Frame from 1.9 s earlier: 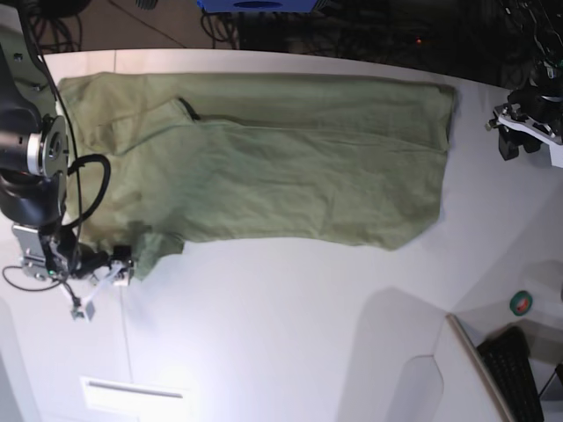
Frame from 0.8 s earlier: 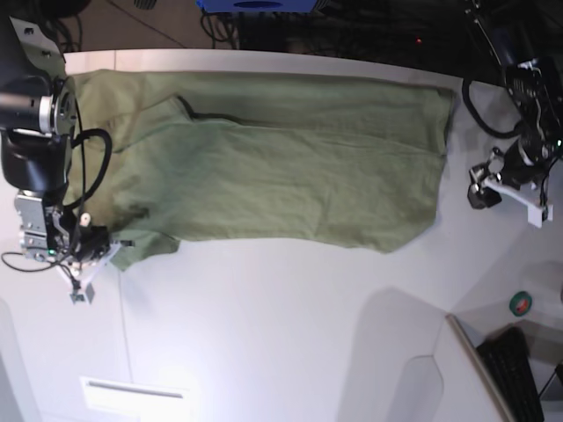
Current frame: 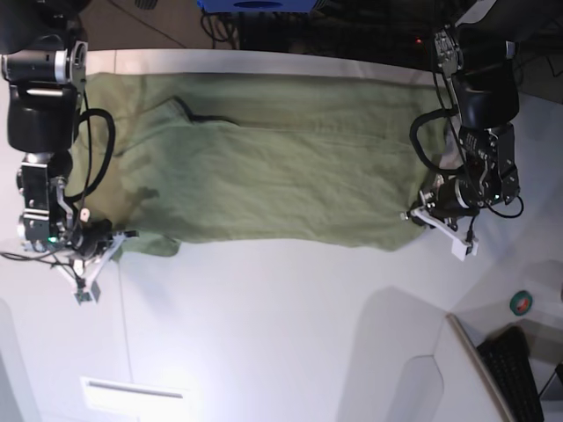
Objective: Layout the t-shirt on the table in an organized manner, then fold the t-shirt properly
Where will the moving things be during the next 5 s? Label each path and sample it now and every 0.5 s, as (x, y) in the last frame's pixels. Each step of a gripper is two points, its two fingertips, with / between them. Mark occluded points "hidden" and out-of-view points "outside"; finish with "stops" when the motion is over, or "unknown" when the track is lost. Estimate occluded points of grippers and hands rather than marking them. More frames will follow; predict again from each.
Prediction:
green t-shirt: (252, 158) (252, 158) (244, 149) (244, 148) (250, 144) (256, 149) (256, 149) (256, 149) (256, 150) (254, 156) (251, 162)
robot's left gripper: (417, 219)/(415, 219) (413, 213)/(411, 213) (410, 167)/(408, 167) (429, 168)/(402, 154) (464, 175)/(437, 174) (478, 220)/(456, 230) (456, 240)/(432, 247) (439, 235)/(414, 241) (422, 233)/(421, 234) (415, 256)/(414, 256) (413, 246)/(412, 247)
robot's right gripper: (107, 260)/(106, 260) (107, 261)/(106, 261) (112, 260)/(111, 260) (112, 259)/(111, 259) (112, 261)/(111, 261) (112, 261)/(111, 261) (112, 259)/(111, 259) (111, 260)/(110, 260) (111, 260)/(110, 260) (111, 284)/(110, 284) (113, 278)/(111, 278)

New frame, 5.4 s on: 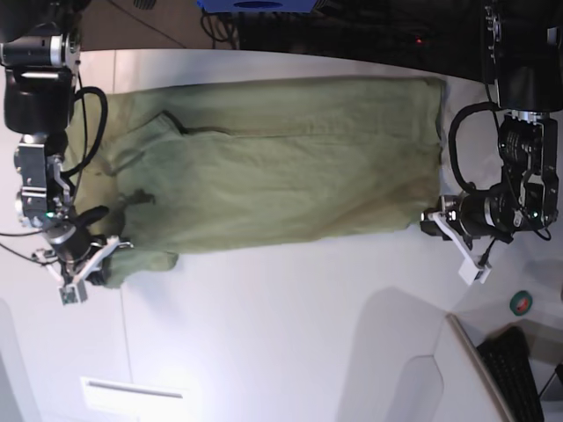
green t-shirt: (248, 167) (248, 154) (249, 141) (248, 130) (246, 128) (245, 126) (243, 124) (241, 121) (240, 120) (243, 130) (244, 143)
robot's left gripper: (425, 225)/(424, 225) (442, 178)/(441, 177) (439, 154)/(437, 154) (437, 145)/(436, 145) (424, 128)/(423, 128) (423, 128)/(422, 128) (423, 130)/(422, 129) (437, 142)/(409, 128) (405, 130)/(405, 130) (391, 148)/(391, 148) (416, 172)/(416, 172)
robot's right gripper: (100, 287)/(99, 287) (90, 261)/(89, 262) (82, 226)/(81, 226) (72, 181)/(70, 181) (73, 178)/(72, 178) (77, 157)/(75, 157) (76, 152)/(75, 152) (79, 146)/(62, 149) (65, 156)/(65, 156) (78, 151)/(78, 151) (67, 157)/(67, 157)

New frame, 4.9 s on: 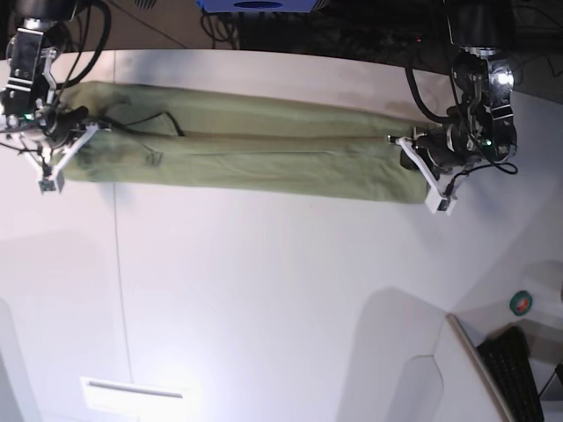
green t-shirt: (244, 143) (244, 143) (244, 143) (243, 142) (241, 143) (239, 146) (238, 149) (233, 148) stops
robot's left gripper: (404, 163)/(404, 163) (478, 166)/(444, 165) (452, 156)/(413, 156) (428, 165)/(403, 167) (442, 163)/(440, 163) (427, 171)/(423, 170) (338, 171)/(334, 170) (314, 173)/(310, 172) (311, 171)/(308, 171) (301, 162)/(297, 161) (300, 162)/(296, 162)
robot's right gripper: (73, 154)/(73, 154) (59, 172)/(59, 172) (67, 170)/(67, 170) (67, 170)/(67, 170) (66, 170)/(66, 170) (67, 169)/(67, 169) stops

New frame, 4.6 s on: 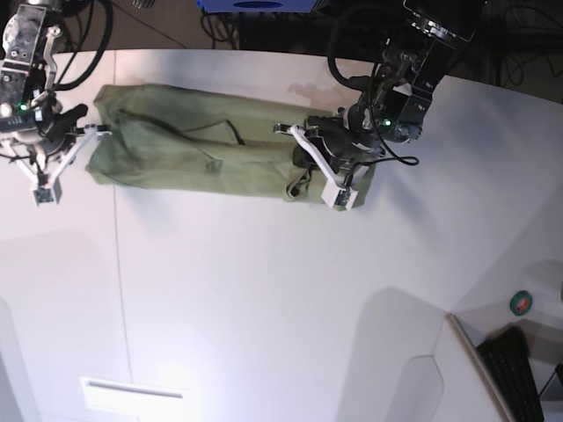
robot's left gripper: (301, 162)/(297, 161) (300, 163)/(296, 162) (294, 172)/(267, 167) (366, 205)/(365, 205) (479, 153)/(479, 153) (436, 165)/(435, 165) (339, 164)/(339, 164) (349, 170)/(349, 170) (334, 146)/(334, 146) (437, 179)/(437, 179) (530, 107)/(530, 107)
robot's right gripper: (68, 165)/(68, 165) (68, 165)/(68, 165) (68, 165)/(68, 165) (120, 172)/(120, 172) (300, 158)/(300, 158) (288, 143)/(288, 143) (289, 143)/(289, 143) (284, 144)/(284, 144) (263, 176)/(263, 176) (269, 167)/(269, 167) (290, 177)/(253, 186)

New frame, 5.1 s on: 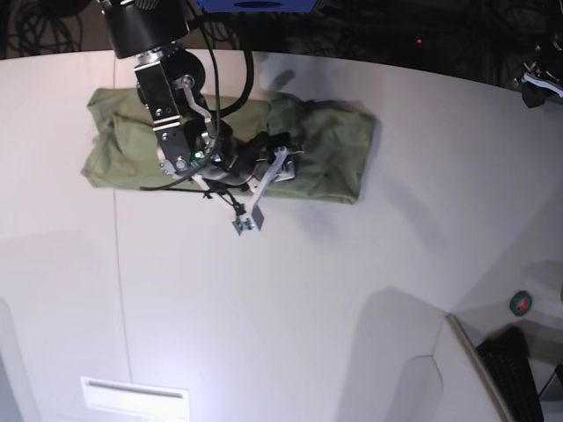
green t-shirt: (229, 147) (228, 147) (226, 147) (225, 147) (225, 147) (225, 147) (225, 147) (225, 147) (225, 147) (221, 146) (216, 147)
robot's left gripper: (529, 105)/(528, 105) (527, 107)/(526, 107) (510, 112)/(510, 112) (511, 112)/(511, 112) (469, 119)/(469, 119) (327, 175)/(327, 175) (339, 186)/(339, 186) (426, 158)/(425, 158) (396, 158)/(396, 158) (371, 157)/(371, 157) (356, 154)/(356, 154)
robot's right gripper: (286, 180)/(250, 187) (266, 181)/(264, 181) (261, 186)/(259, 186) (258, 187)/(256, 187) (254, 207)/(225, 208) (94, 205)/(93, 205) (65, 163)/(46, 148) (101, 158)/(80, 146) (124, 157)/(101, 147) (130, 154)/(107, 145) (128, 153)/(109, 146)

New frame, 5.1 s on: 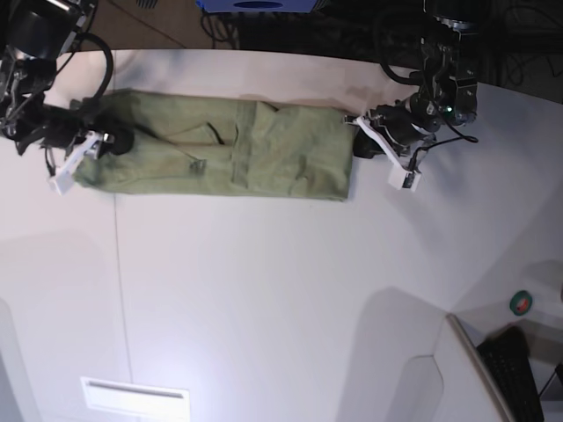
green t-shirt: (216, 147) (210, 158) (222, 163) (234, 163) (241, 161) (241, 159) (241, 159) (243, 159) (244, 159) stops
robot's left gripper: (356, 154)/(356, 154) (335, 152)/(335, 152) (323, 169)/(323, 169) (324, 168)/(323, 168) (309, 156)/(309, 155) (309, 155)/(308, 155) (311, 156)/(311, 156) (312, 156)/(311, 156) (334, 163)/(334, 163) (471, 156)/(471, 156) (519, 131)/(518, 131)
robot's right gripper: (125, 152)/(110, 146) (114, 164)/(112, 163) (163, 189)/(160, 189) (233, 178)/(229, 178) (250, 174)/(247, 174) (251, 170)/(247, 170) (255, 173)/(251, 173) (266, 179)/(263, 179) (275, 167)/(253, 166) (318, 162)/(292, 162) (259, 198)/(259, 198)

